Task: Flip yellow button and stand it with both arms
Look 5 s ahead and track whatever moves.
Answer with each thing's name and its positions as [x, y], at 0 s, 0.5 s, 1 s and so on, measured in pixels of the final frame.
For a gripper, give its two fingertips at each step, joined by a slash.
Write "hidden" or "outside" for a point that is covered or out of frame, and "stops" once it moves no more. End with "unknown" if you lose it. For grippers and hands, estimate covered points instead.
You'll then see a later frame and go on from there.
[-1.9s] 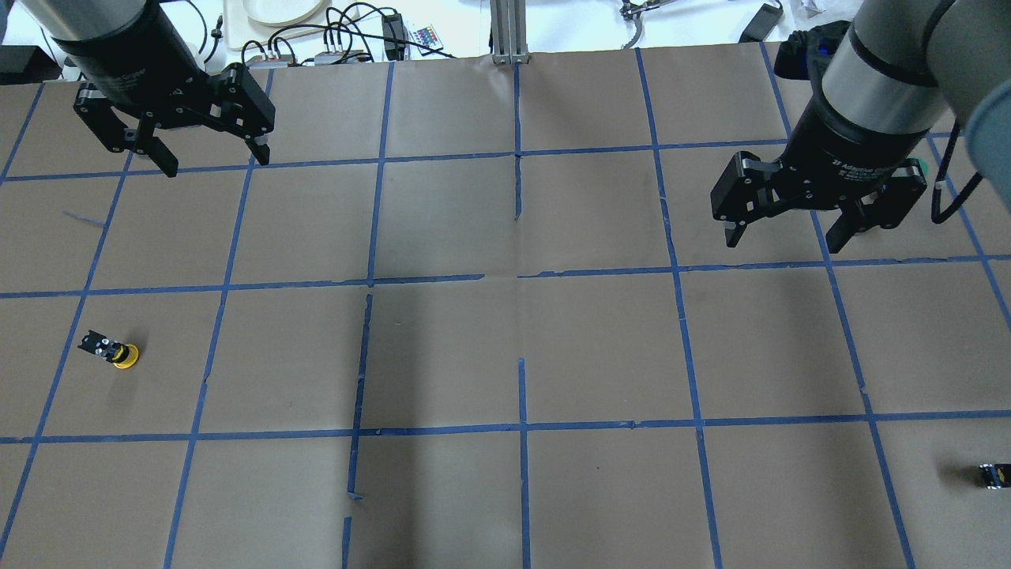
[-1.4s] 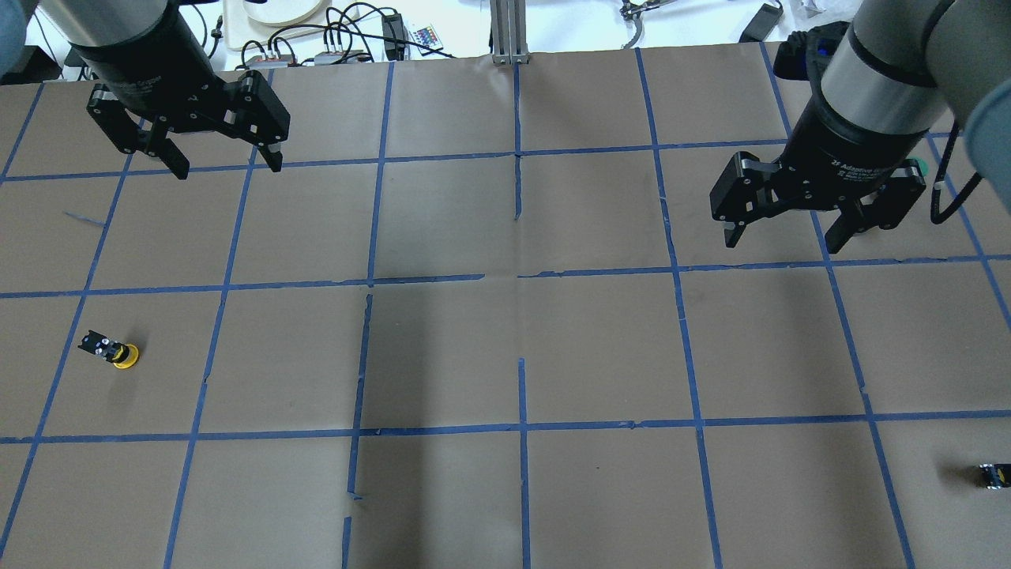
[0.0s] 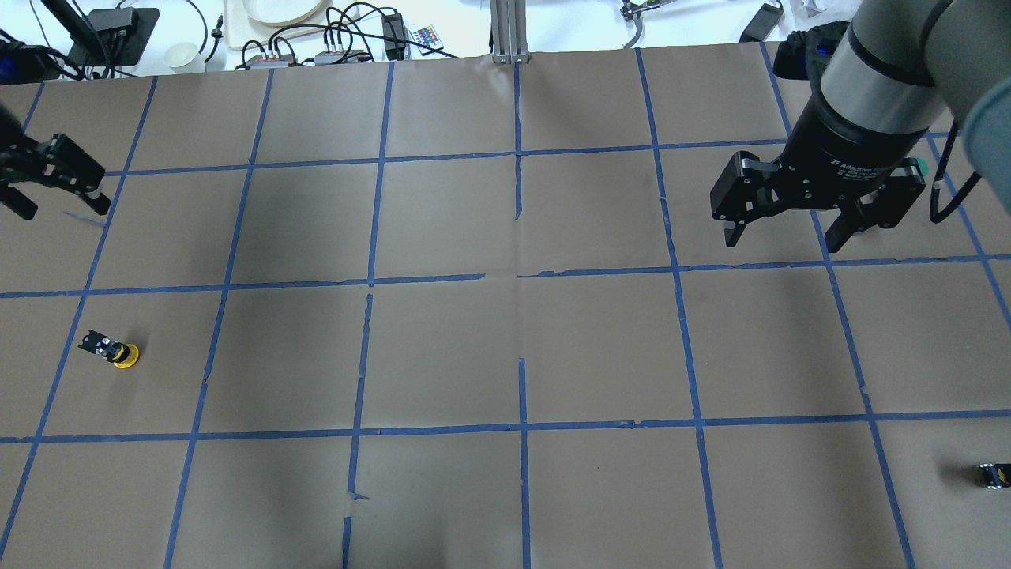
robot's left gripper: [35, 221]/[102, 216] [30, 275]/[88, 282] [63, 314]/[114, 326] [74, 326]/[117, 343] [72, 335]/[112, 354] [76, 336]/[111, 353] [82, 338]/[116, 353] [86, 342]/[120, 353] [93, 339]/[121, 348] [98, 340]/[117, 347] [88, 331]/[108, 339]

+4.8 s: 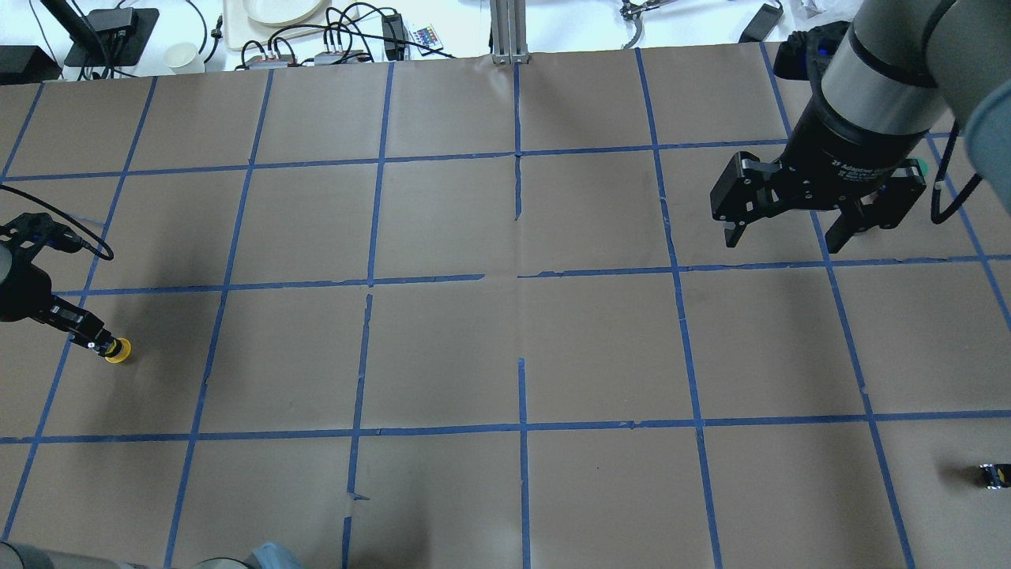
yellow push button: [104, 345] [174, 323] [287, 265] [398, 188] [461, 147] [496, 140] [507, 144] stops
robot's left gripper: [88, 333]/[109, 340] [130, 318]/[148, 326] [261, 259]/[275, 261] [373, 189]/[381, 177] [443, 158]/[443, 133] [464, 157]/[462, 125] [478, 164]/[477, 132] stops
robot's right gripper: [735, 241]/[829, 245] [738, 233]/[832, 234] [747, 224]/[843, 229] [727, 204]/[809, 247] [659, 126]/[702, 215] [637, 71]/[652, 159] [606, 55]/[611, 136] [572, 88]/[578, 170] [556, 103]/[563, 185] [540, 102]/[547, 185] [529, 113]/[537, 195]

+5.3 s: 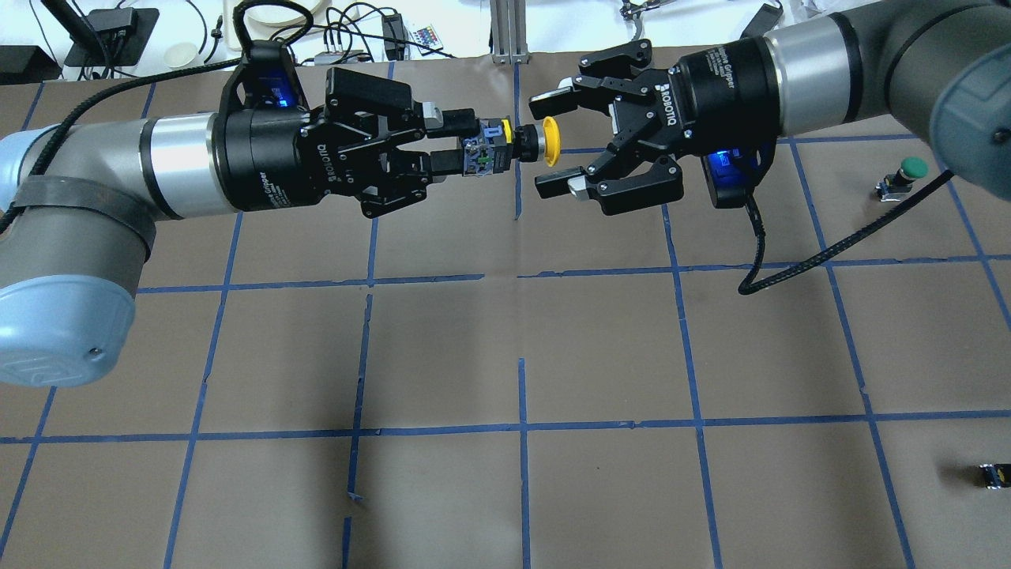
yellow push button: [510, 145] [510, 145] [510, 143] [513, 141] [577, 187] [685, 247] [820, 270] [898, 272] [929, 272] [950, 272] [970, 272]
robot's left gripper: [478, 163]/[477, 131] [479, 163]/[477, 131] [478, 165]/[477, 131] [467, 180]/[463, 111] [401, 167]/[397, 93] [328, 200]/[354, 146] [237, 223]/[292, 187] [193, 197]/[273, 187] [223, 180]/[299, 172] [212, 171]/[289, 161] [213, 164]/[289, 153]
robot's right gripper: [527, 118]/[534, 193] [519, 131]/[522, 171] [520, 129]/[522, 166] [522, 125]/[524, 161] [579, 165]/[586, 201] [674, 227]/[699, 259] [808, 253]/[844, 266] [897, 255]/[928, 251] [947, 248]/[971, 234] [962, 253]/[977, 235] [987, 274]/[993, 251]

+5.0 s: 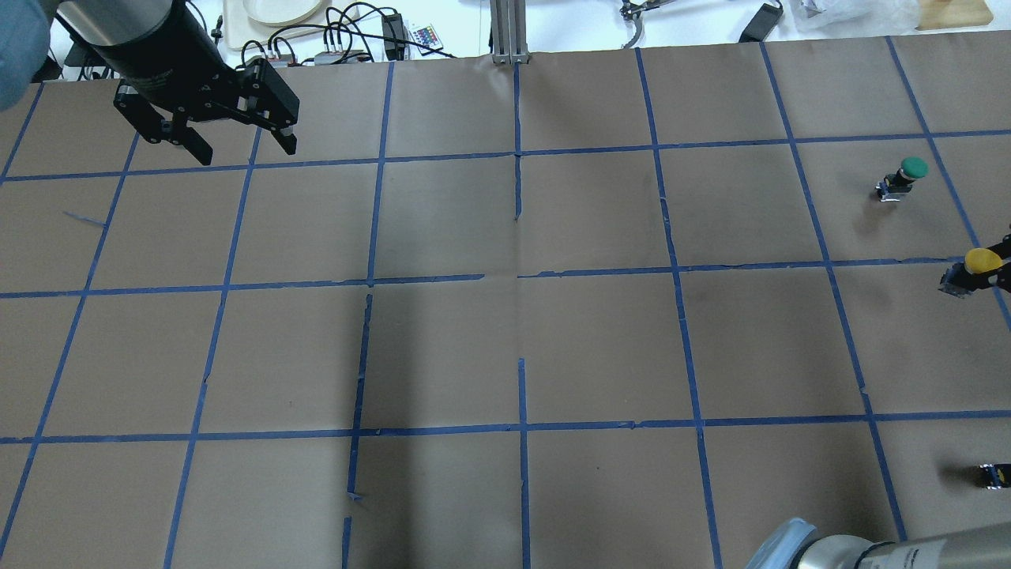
yellow push button: [970, 272] [966, 288] [953, 289] [944, 291] stops
robot's right gripper: [987, 273]/[993, 251] [984, 290]/[986, 267] [975, 293]/[976, 270] [964, 295]/[965, 273] [961, 297]/[961, 274] [964, 299]/[966, 251] [982, 281]/[993, 230] [972, 249]/outside [894, 232]/[969, 233] [783, 214]/[866, 228] [731, 205]/[824, 218]

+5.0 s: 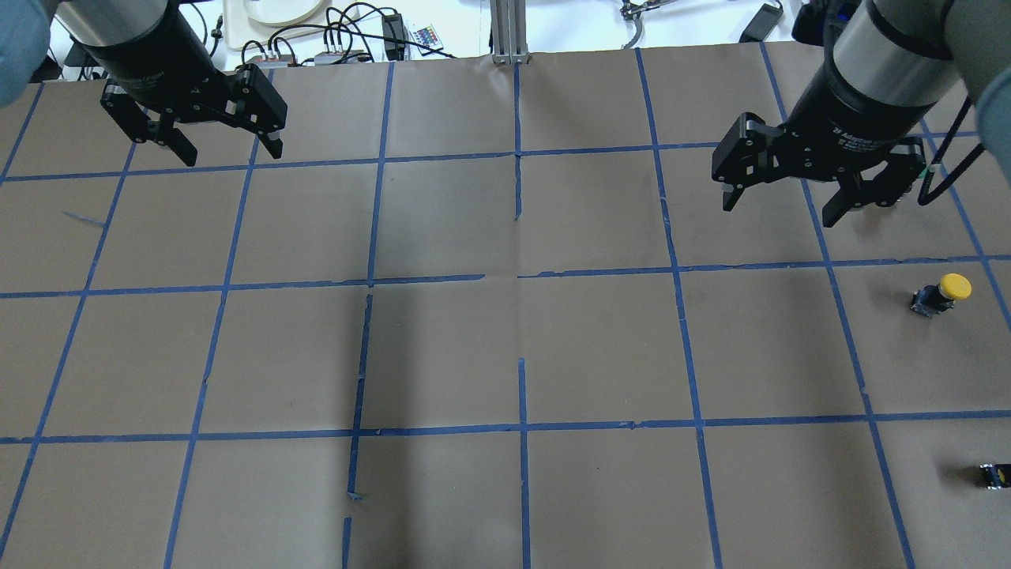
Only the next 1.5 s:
robot's right gripper: [732, 204]/[825, 218] [706, 236]/[800, 251] [716, 240]/[812, 253] [737, 236]/[833, 247]

